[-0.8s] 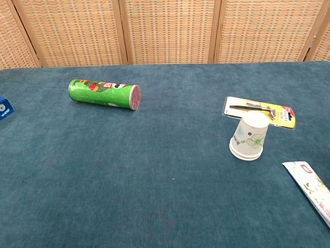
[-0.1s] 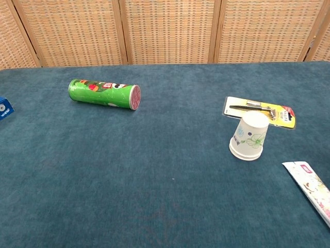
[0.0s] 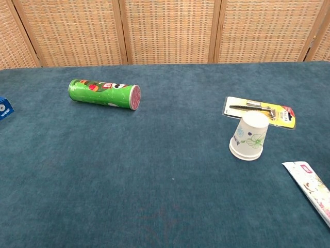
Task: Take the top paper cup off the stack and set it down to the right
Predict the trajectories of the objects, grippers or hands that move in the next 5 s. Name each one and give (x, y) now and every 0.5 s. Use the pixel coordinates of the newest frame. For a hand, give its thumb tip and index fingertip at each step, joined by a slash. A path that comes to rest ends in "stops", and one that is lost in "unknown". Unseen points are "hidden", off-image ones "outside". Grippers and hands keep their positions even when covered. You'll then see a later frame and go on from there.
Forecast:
five-fingered robot hand: outside outside (311, 123)/(275, 72) (285, 127)/(255, 88) (264, 130)/(239, 101) (266, 130)/(242, 103) (266, 132)/(243, 106) (266, 134)/(243, 109) (264, 135)/(243, 112) (263, 135)/(244, 112) (263, 132)/(246, 110)

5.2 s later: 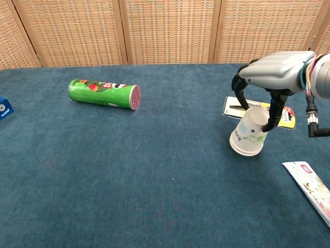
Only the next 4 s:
white paper cup with green flower: (251, 130) (255, 122) (258, 108) (268, 87) (296, 99) (318, 121) (324, 132) stops
five-fingered robot hand: (264, 130)/(247, 109) (268, 121)/(250, 100) (272, 107)/(253, 86) (281, 85)/(261, 64) (309, 96)/(291, 76) (328, 118)/(313, 98) (329, 124)/(312, 96) (329, 117)/(314, 80) outside

